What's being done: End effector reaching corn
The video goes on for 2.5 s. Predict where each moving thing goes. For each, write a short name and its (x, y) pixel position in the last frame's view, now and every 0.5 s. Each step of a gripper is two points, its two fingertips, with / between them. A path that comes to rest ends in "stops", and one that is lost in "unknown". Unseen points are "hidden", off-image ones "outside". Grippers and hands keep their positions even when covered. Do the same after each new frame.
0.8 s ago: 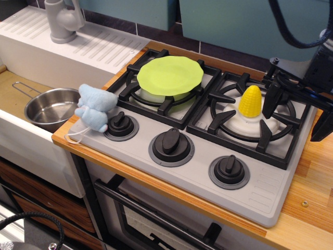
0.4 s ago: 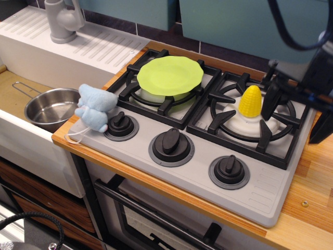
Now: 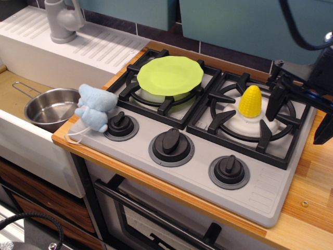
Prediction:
black robot gripper: (270, 120)/(316, 144) (274, 105)/(319, 127) (256, 94)/(298, 115) (238, 84)/(277, 104) (238, 84)/(277, 104) (239, 88)/(277, 108)

